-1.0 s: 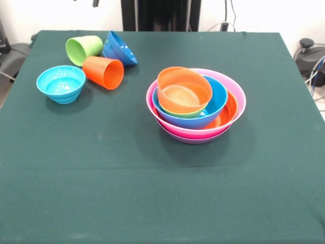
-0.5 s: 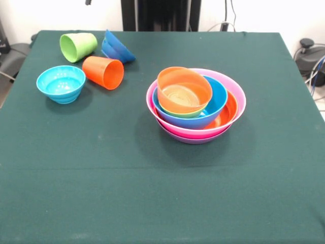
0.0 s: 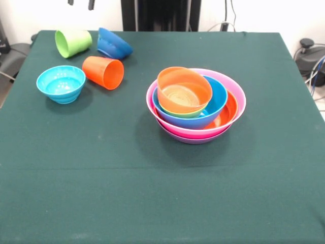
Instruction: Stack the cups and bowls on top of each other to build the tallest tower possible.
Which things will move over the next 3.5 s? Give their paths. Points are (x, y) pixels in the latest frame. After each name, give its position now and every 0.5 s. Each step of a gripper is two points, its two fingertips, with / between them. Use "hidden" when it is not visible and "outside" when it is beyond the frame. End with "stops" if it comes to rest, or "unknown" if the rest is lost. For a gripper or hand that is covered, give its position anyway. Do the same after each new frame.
green cup: (73, 43) (69, 38) (67, 35) stops
small dark blue bowl: (114, 44) (107, 42) (103, 42) stops
gripper: (90, 10)/(76, 6) (94, 13)/(79, 9) (92, 18)/(77, 15) (90, 26)/(75, 25) (91, 32)/(76, 31) (92, 33)/(77, 33) (92, 33)/(77, 33) (97, 31)/(82, 31)

